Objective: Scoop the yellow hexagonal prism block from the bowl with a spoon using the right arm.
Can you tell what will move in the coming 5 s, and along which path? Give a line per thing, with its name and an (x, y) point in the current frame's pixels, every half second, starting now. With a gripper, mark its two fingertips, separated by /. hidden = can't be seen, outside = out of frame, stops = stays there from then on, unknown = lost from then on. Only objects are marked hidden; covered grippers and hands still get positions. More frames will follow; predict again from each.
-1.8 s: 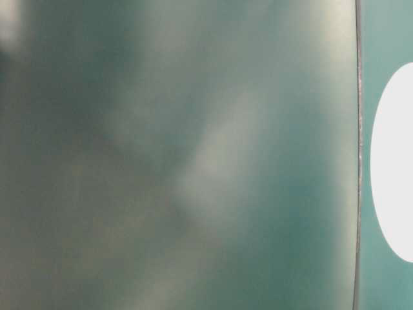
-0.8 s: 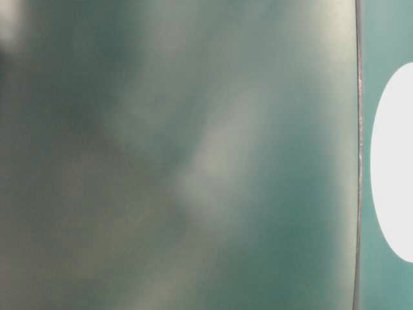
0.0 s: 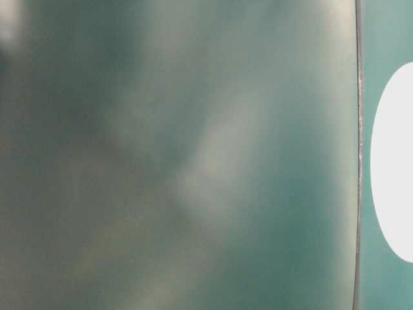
red plastic spoon: hidden hidden hidden hidden hidden hidden hidden (363, 26) (363, 31) (353, 35) (365, 51)
robot's right gripper: outside outside outside outside outside outside outside outside outside outside (329, 26)/(325, 43)

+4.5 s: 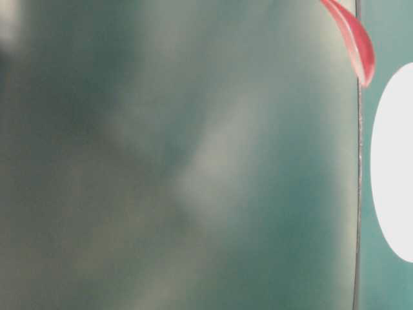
red plastic spoon: (353, 35) (365, 51) (378, 67) (390, 75) (401, 89) (405, 104) (404, 117) (402, 113) (402, 109) (404, 114) (404, 113)
robot's right gripper: outside (330, 28)/(326, 45) (365, 65)/(354, 76) (386, 73)/(373, 83) (392, 93)/(378, 101) (406, 100)/(390, 108) (396, 120)/(381, 122) (405, 121)/(389, 121) outside/(398, 118) (410, 129)/(394, 127) (412, 126)/(396, 124)

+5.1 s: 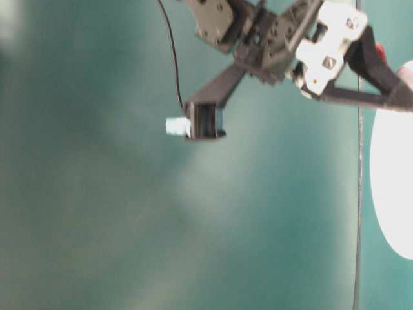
red plastic spoon: (405, 102) (388, 109) (324, 112) (275, 113) (238, 113) (238, 110) (238, 111) (234, 114) (237, 113) stops
yellow hexagonal prism block: hidden (403, 161) (331, 160) (281, 162) (243, 163) (243, 160) (242, 160) (238, 164) (241, 162) stops
robot's right gripper: outside/(399, 113) (373, 89)/(360, 92) (294, 83)/(292, 88) (221, 88)/(227, 94) (208, 79)/(215, 87) (209, 79)/(215, 86) (209, 79)/(215, 86) (205, 83)/(211, 90) (207, 82)/(213, 89) stops

